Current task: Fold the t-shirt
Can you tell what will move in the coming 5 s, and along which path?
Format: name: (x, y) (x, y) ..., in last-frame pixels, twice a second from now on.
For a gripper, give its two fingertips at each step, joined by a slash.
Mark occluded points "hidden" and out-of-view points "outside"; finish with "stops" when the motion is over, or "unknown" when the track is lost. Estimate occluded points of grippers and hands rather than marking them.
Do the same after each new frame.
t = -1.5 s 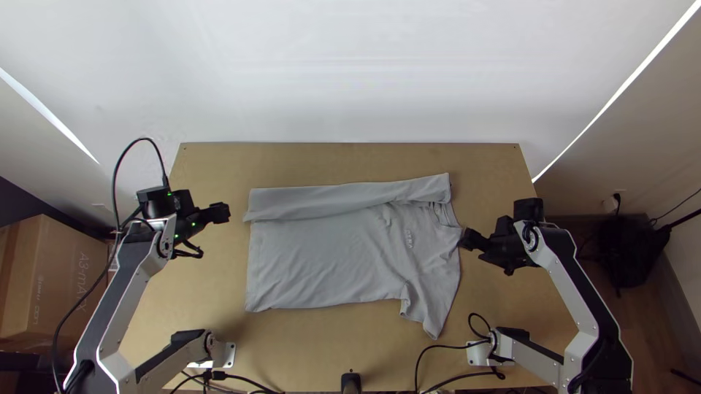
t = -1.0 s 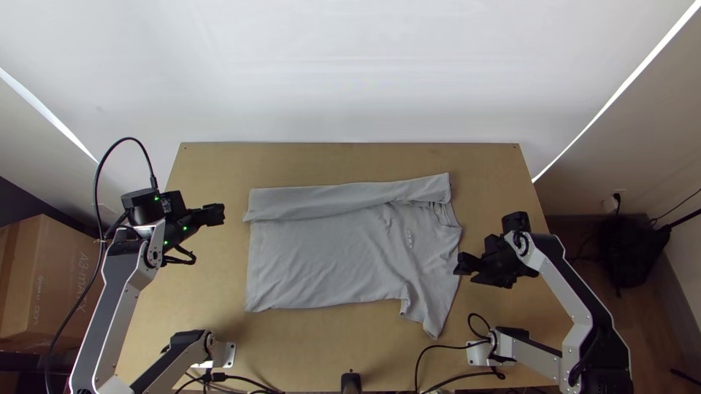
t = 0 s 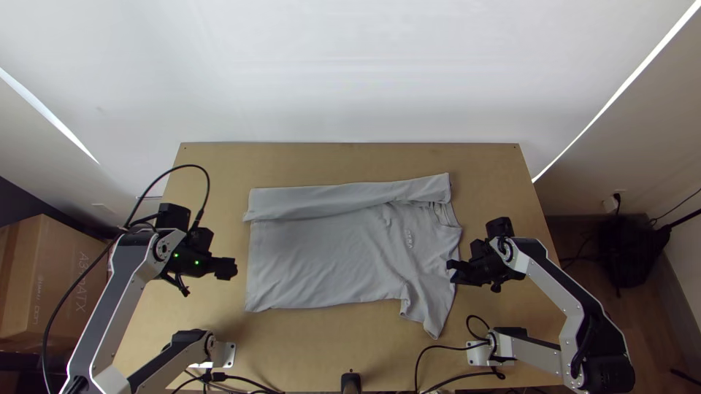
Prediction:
grey t-shirt: (356, 246) (356, 246) (357, 246) (357, 245) (358, 242) (357, 230) (354, 222) (352, 214) stops
robot's left gripper: (214, 272)/(243, 275) (225, 298)/(250, 314) (233, 303)/(256, 321) (243, 297)/(264, 316) (231, 283)/(253, 299) (231, 247)/(256, 261) (228, 217)/(256, 229) (234, 197)/(262, 206) (235, 181)/(262, 188) (239, 185)/(265, 191) (234, 210)/(255, 210)
robot's right gripper: (438, 276)/(463, 284) (437, 275)/(462, 281) (437, 268)/(462, 274) (437, 264)/(462, 270) (448, 253)/(472, 262) (448, 238)/(473, 245) (443, 220)/(468, 228) (437, 190)/(461, 197) (430, 172)/(453, 180) (435, 170)/(459, 177) (450, 149)/(471, 162)

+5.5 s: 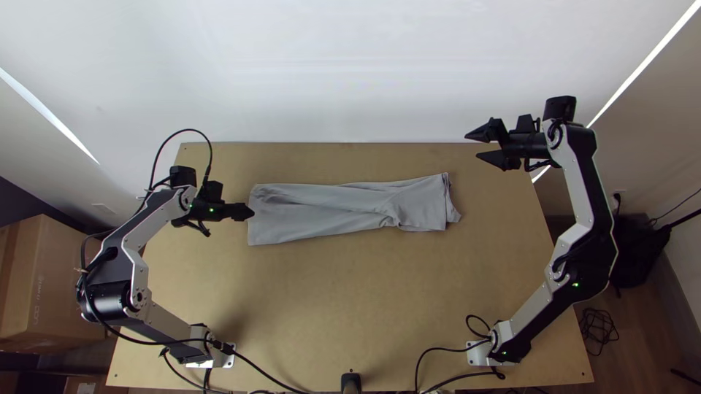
grey t-shirt: (352, 209) (352, 209) (333, 210) (291, 214) (297, 211) (317, 208) (332, 208) (338, 207) stops
robot's left gripper: (238, 215)/(258, 216) (256, 216)/(276, 218) (256, 216)/(276, 216) (190, 228)/(210, 221) (233, 194)/(255, 195) (292, 184)/(315, 188) (335, 186)/(358, 193) (368, 177)/(391, 186) (272, 112)/(303, 114) (189, 130)/(223, 126) (159, 160)/(194, 152)
robot's right gripper: (462, 133)/(475, 154) (466, 126)/(478, 147) (463, 126)/(475, 148) (462, 131)/(474, 153) (458, 133)/(471, 154) (464, 136)/(476, 158) (462, 148)/(475, 169) (434, 170)/(451, 186) (392, 182)/(411, 192) (371, 187)/(390, 194) (353, 198)/(372, 202)

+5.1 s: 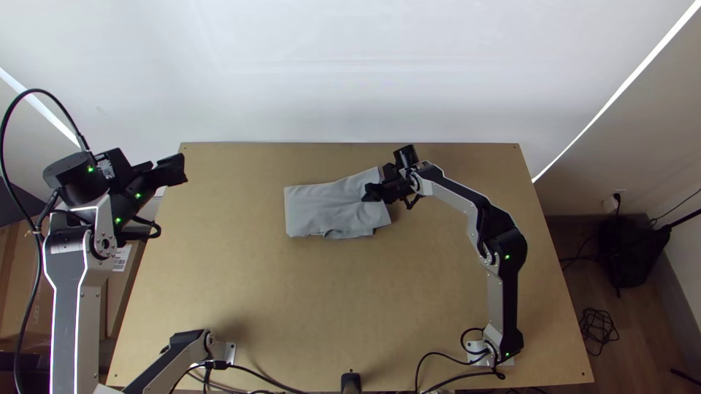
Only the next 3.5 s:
grey t-shirt: (338, 206) (401, 197) (463, 188) (489, 184) stops
robot's left gripper: (157, 163)/(192, 155) (163, 181)/(197, 172) (163, 180)/(196, 172) (165, 178)/(198, 171) (173, 195)/(205, 190) (166, 212)/(201, 207) (184, 226)/(219, 226) (197, 235)/(231, 237)
robot's right gripper: (353, 198)/(372, 201) (424, 173)/(440, 186) (503, 172)/(514, 192) (552, 152)/(571, 170) (577, 173)/(615, 187) (576, 208)/(620, 224) (543, 222)/(585, 232) (485, 234)/(519, 235)

